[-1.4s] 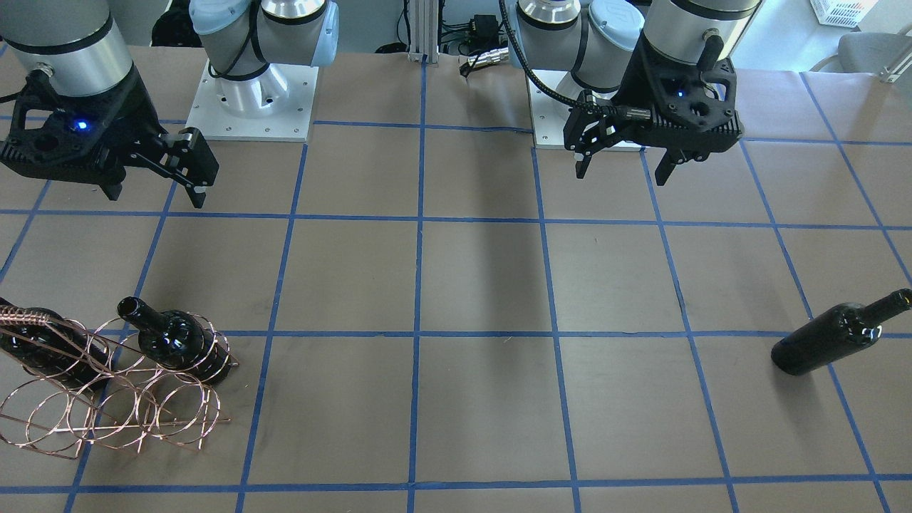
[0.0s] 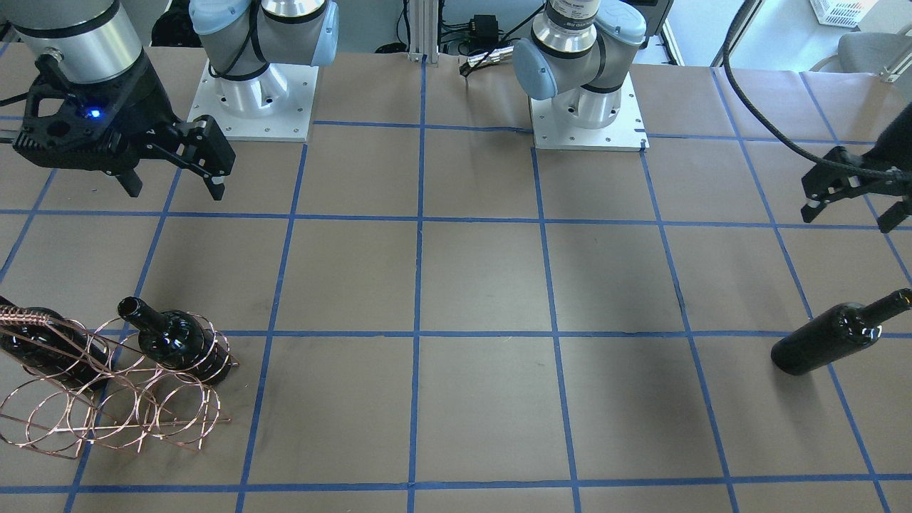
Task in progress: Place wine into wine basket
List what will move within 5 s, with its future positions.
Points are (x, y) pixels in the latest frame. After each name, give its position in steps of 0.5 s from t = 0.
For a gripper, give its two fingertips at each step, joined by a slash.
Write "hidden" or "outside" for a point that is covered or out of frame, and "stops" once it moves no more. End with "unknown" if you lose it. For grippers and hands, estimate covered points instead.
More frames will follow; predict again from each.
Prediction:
dark wine bottle: (835, 335) (835, 335) (835, 335) (835, 335) (835, 335) (835, 335) (835, 335) (819, 324) (755, 286) (647, 240) (568, 211)
robot's left gripper: (879, 227)/(808, 219) outside/(869, 259) outside/(864, 301) outside/(857, 314) (905, 319)/(860, 316) (900, 318)/(862, 316) (897, 316)/(867, 314) (887, 312)/(866, 310) (820, 267)/(799, 264) (696, 216)/(674, 213) (604, 183)/(583, 184)
robot's right gripper: (217, 192)/(139, 188) (246, 180)/(172, 182) (246, 177)/(173, 178) (244, 177)/(170, 179) (242, 176)/(168, 180) (239, 176)/(164, 180) (236, 177)/(160, 179) (234, 176)/(158, 179) (234, 176)/(158, 180) (228, 177)/(152, 180) (226, 177)/(149, 179)

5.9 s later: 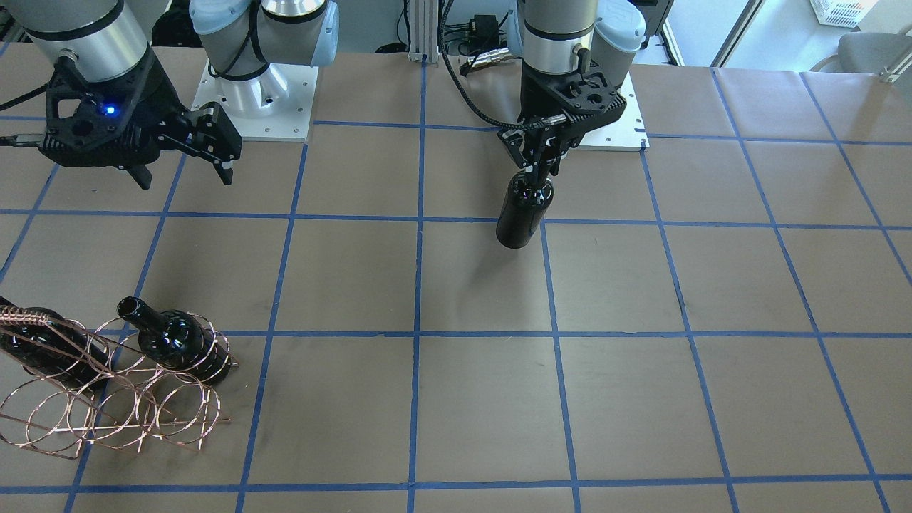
robot's left gripper: (552, 174)/(534, 181) (536, 170)/(520, 179) stops

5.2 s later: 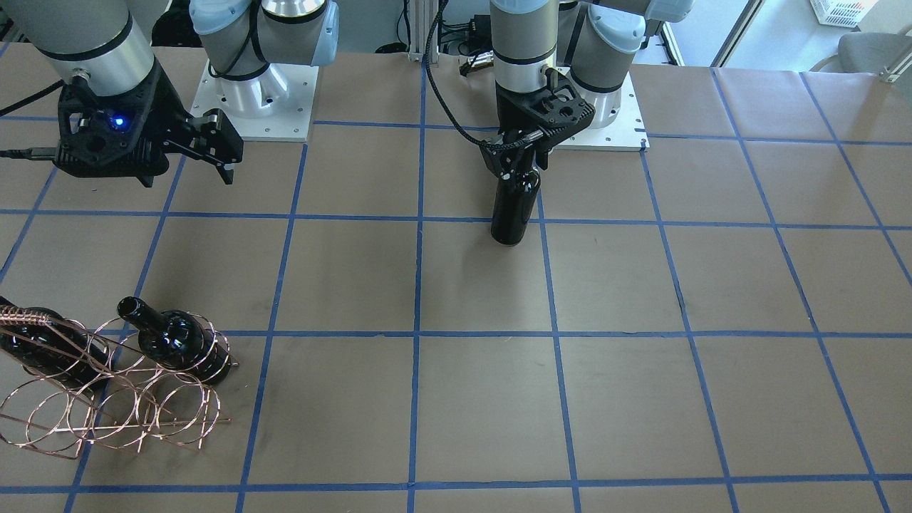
robot's left gripper: (537, 171)/(516, 184) (544, 163)/(510, 184) (570, 157)/(524, 181) (700, 133)/(637, 150) (800, 139)/(743, 150) (870, 150)/(815, 155) (897, 169)/(835, 171) (897, 171)/(833, 173) stops
robot's right gripper: (227, 177)/(152, 179) (220, 178)/(144, 178) (215, 175)/(138, 176) (221, 172)/(142, 173) (330, 180)/(256, 179) (484, 170)/(417, 171) (537, 152)/(475, 151) (560, 162)/(502, 160) (556, 164)/(502, 161) (551, 166)/(506, 162) (545, 167)/(514, 164)

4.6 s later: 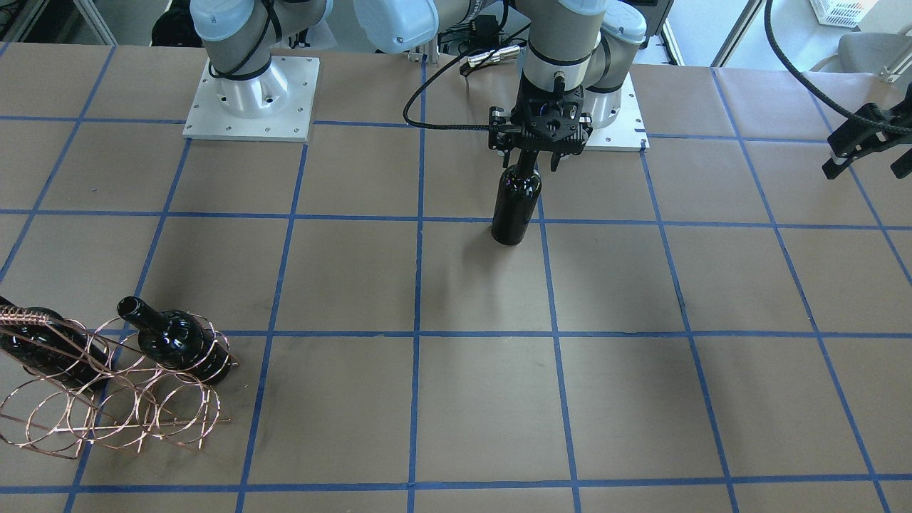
dark wine bottle: (516, 198) (518, 197) (519, 197) (519, 198) (519, 199) (519, 200) (519, 200) (519, 200) (522, 199) (467, 195) (378, 189)
robot's right gripper: (548, 167)/(508, 163) (544, 166)/(516, 164) (532, 165)/(532, 165) (543, 165)/(526, 164) (561, 163)/(508, 160) (562, 161)/(507, 157) (561, 158)/(507, 154) (559, 157)/(508, 153) (542, 160)/(523, 158) (540, 160)/(520, 159) (465, 142)/(443, 143)

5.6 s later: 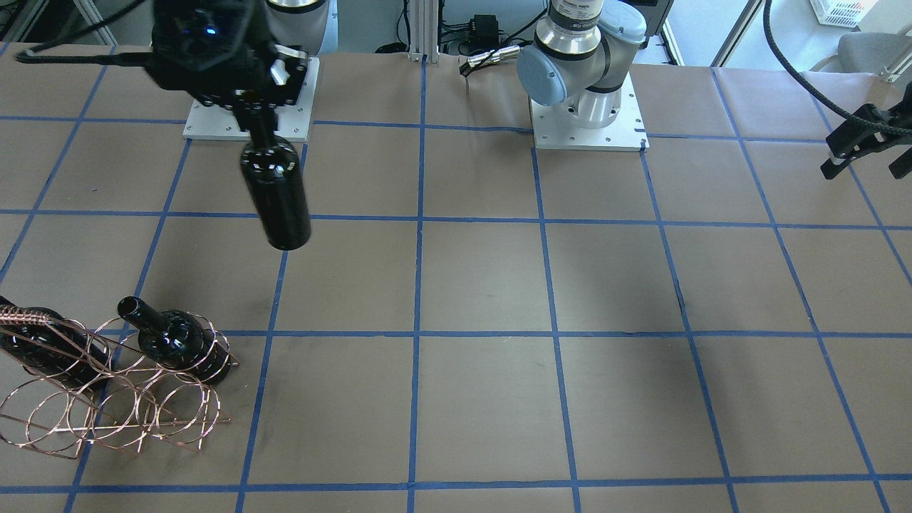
dark wine bottle: (274, 182) (132, 180) (65, 214) (50, 268) (44, 303) (55, 301) (65, 300) (71, 308) (79, 317) (89, 327) (95, 332)
dark wine bottle: (177, 341) (177, 341) (177, 341) (175, 338) (168, 325) stops
robot's right gripper: (257, 123)/(229, 123) (97, 110)/(65, 111) (13, 140)/outside (9, 204)/outside outside (13, 252)/outside (28, 249)/outside (31, 261)/outside (42, 273)/(11, 281) (58, 292)/(28, 301) (65, 301)/(37, 311)

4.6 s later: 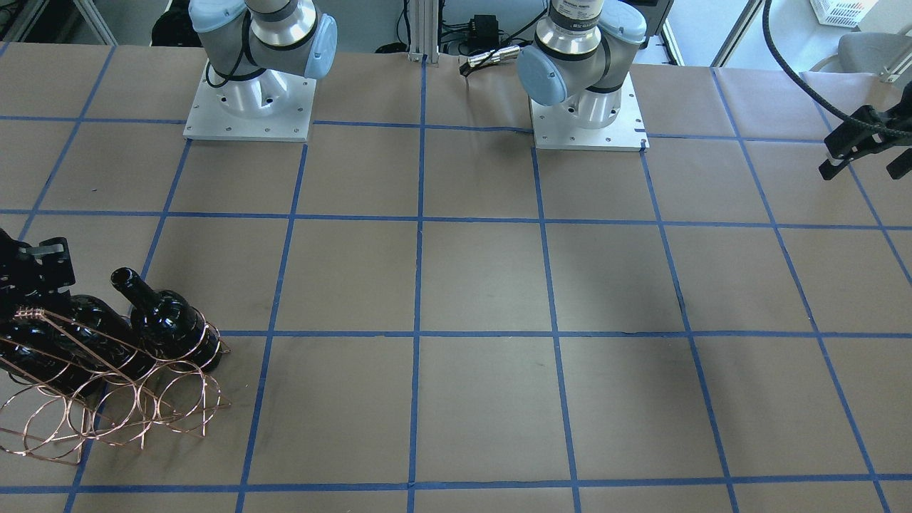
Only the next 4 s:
robot's left gripper: (888, 174)/(826, 175) (888, 174)/(826, 175) (888, 174)/(826, 175) (888, 174)/(825, 175) (888, 174)/(826, 175) (868, 175)/(804, 178) (742, 171)/(673, 181) (650, 162)/(584, 171) (652, 160)/(585, 170)
robot's right gripper: (59, 294)/(30, 303) (68, 303)/(39, 312) (76, 304)/(48, 313) (65, 273)/outside (106, 215)/(22, 226) (85, 163)/outside (123, 141)/(39, 130) (243, 152)/(161, 145) (265, 154)/(184, 149)

